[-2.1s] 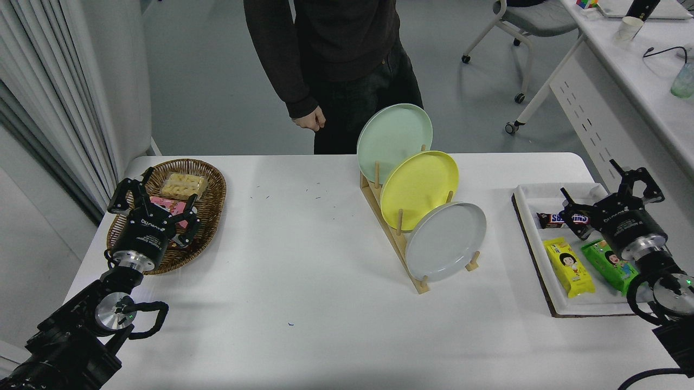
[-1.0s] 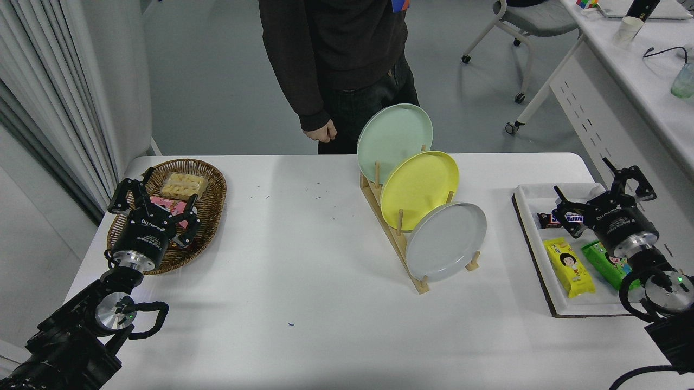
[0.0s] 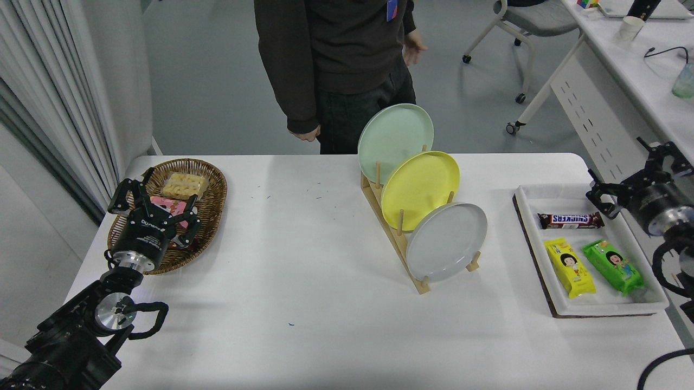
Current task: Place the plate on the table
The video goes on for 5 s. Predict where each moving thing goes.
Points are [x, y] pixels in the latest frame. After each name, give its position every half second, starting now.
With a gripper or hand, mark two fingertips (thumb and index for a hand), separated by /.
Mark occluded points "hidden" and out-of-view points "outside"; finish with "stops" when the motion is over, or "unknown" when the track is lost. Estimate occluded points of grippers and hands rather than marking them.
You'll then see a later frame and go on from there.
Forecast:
left hand: [319, 133]/[312, 140] [336, 136]/[330, 143] [338, 134]/[332, 140] [337, 133]/[331, 139] [339, 131]/[332, 137] [320, 129]/[313, 134] [321, 133]/[314, 138] [324, 133]/[318, 139] stops
right hand: [407, 58]/[415, 63] [432, 29]/[439, 35] [410, 68]/[416, 77] [410, 73]/[416, 85] [410, 63]/[413, 69] [411, 64]/[418, 72] [408, 67]/[412, 73] stops
robot's right gripper: [651, 135]/[604, 166] [641, 117]/[608, 159] [613, 135]/[593, 180] [609, 138]/[595, 186] [617, 142]/[609, 192] [596, 141]/[591, 190] [539, 171]/[542, 219] [498, 174]/[501, 221] [475, 172]/[481, 219] [458, 180]/[465, 227] [446, 180]/[454, 226]

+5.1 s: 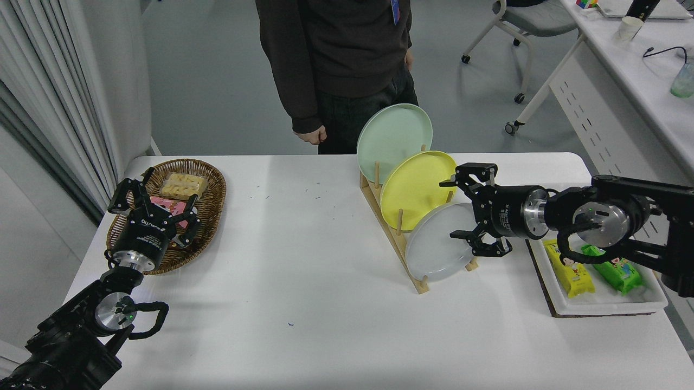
left hand: [325, 136]/[319, 143] [331, 141]/[324, 147] [332, 145]/[326, 151] [330, 145]/[324, 152] [324, 144]/[317, 150] [317, 142]/[310, 147] stops
right hand: [407, 64]/[409, 70] [407, 66]/[409, 73] [410, 70]/[413, 77] [410, 71]/[413, 77] [404, 74]/[407, 80] [396, 77]/[399, 83] [395, 74]/[398, 80] [396, 78]/[399, 85] stops
robot's right gripper: [446, 179]/[453, 225] [455, 170]/[462, 216] [452, 170]/[458, 214] [445, 184]/[448, 226] [446, 181]/[446, 220] [447, 183]/[447, 212] [447, 185]/[447, 211] [448, 185]/[448, 207] [451, 188]/[452, 207] stops

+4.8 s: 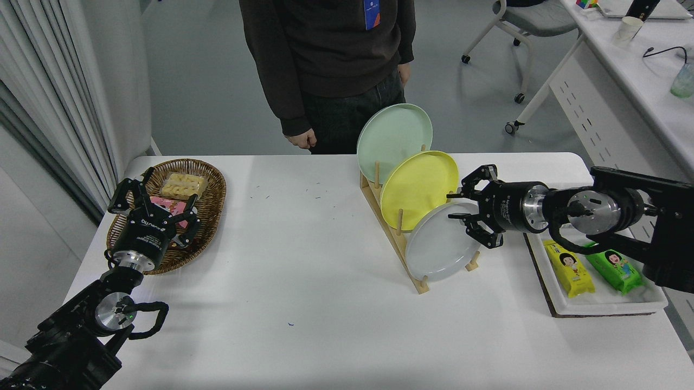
right hand: [400, 79]/[403, 86] [400, 79]/[403, 86] [399, 78]/[403, 85] [401, 78]/[404, 85] [402, 78]/[405, 84] [401, 76]/[404, 82] [398, 74]/[401, 80] [393, 67]/[396, 73] [396, 70]/[400, 76] stops
robot's right gripper: [453, 192]/[454, 209] [453, 192]/[454, 209] [455, 193]/[456, 208] [450, 194]/[451, 206] [448, 194]/[449, 205] [448, 195]/[449, 204] [449, 196]/[449, 203] [449, 198]/[449, 200] [450, 196]/[450, 197] [454, 195]/[454, 195] [453, 187]/[453, 187]

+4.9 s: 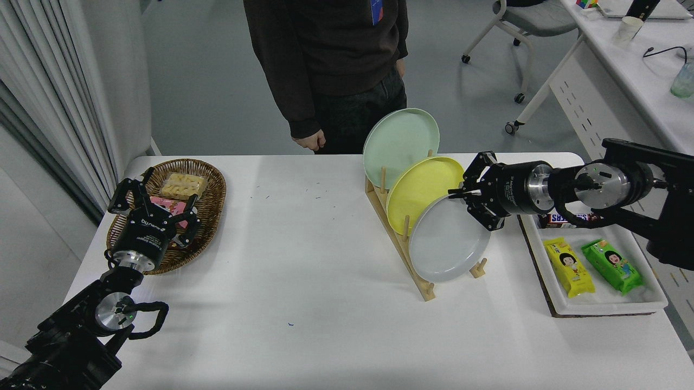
grey plate: [450, 238] [448, 221] [428, 208] [413, 199] [400, 193] [387, 191] [377, 206] [368, 228] [356, 246] [344, 255] [340, 265]
robot's right gripper: [454, 189]/[454, 189] [453, 171]/[453, 171] [432, 152]/[432, 152] [422, 138]/[422, 138] [415, 129]/[415, 129] [402, 126]/[402, 126] [395, 147]/[395, 147] [394, 168]/[394, 168] [374, 191]/[374, 191] [362, 204]/[362, 204] [355, 219]/[355, 219]

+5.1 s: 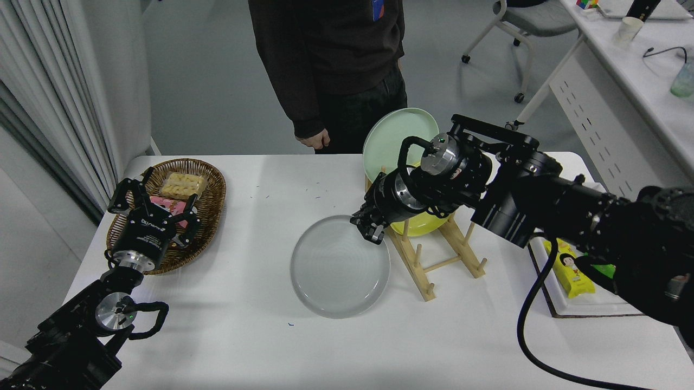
grey plate: [339, 266] [338, 273] [333, 292] [328, 313] [332, 321] [335, 323] [340, 326] [349, 334] stops
left hand: [327, 143]/[321, 148] [327, 144]/[321, 149] [331, 143]/[324, 149] [334, 144]/[328, 149] [333, 144]/[327, 149] [331, 144]/[324, 149] [328, 143]/[321, 148] [328, 141]/[322, 148] [326, 135]/[320, 142] [322, 124]/[317, 131] [351, 111]/[344, 121]
right hand: outside [397, 67]/[399, 74] [399, 67]/[401, 73] outside [402, 67]/[404, 74] outside [399, 65]/[401, 70] outside outside outside [420, 24]/[428, 27]
robot's right gripper: [360, 220]/[360, 220] [368, 227]/[368, 227] [356, 249]/[356, 249] [354, 271]/[354, 271] [358, 280]/[358, 280] [361, 283]/[361, 283] [364, 278]/[362, 283] [366, 253]/[356, 282] [342, 198]/[338, 243] [293, 129]/[304, 183] [351, 38]/[362, 101]

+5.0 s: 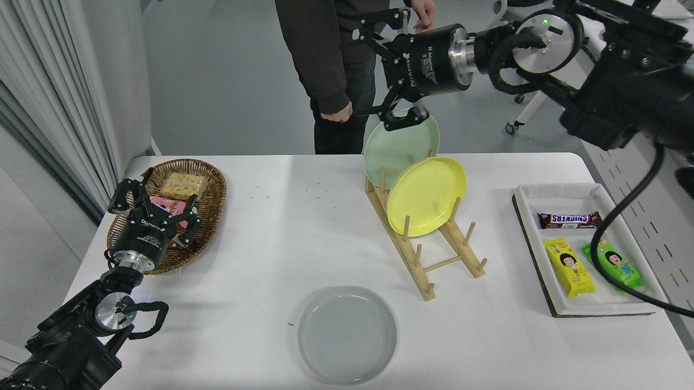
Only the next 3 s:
left hand: [351, 112]/[345, 121] [330, 87]/[323, 95] [285, 110]/[277, 116] [285, 116]/[277, 123] [316, 109]/[309, 117] stops
right hand: [420, 24]/[428, 27] outside outside [381, 52]/[385, 56] [378, 60]/[381, 67] stops
robot's right gripper: [350, 39]/[361, 101] [440, 43]/[438, 105] [517, 110]/[508, 163] [548, 142]/[529, 189] [550, 172]/[523, 210] [553, 163]/[519, 197] [601, 151]/[553, 175]

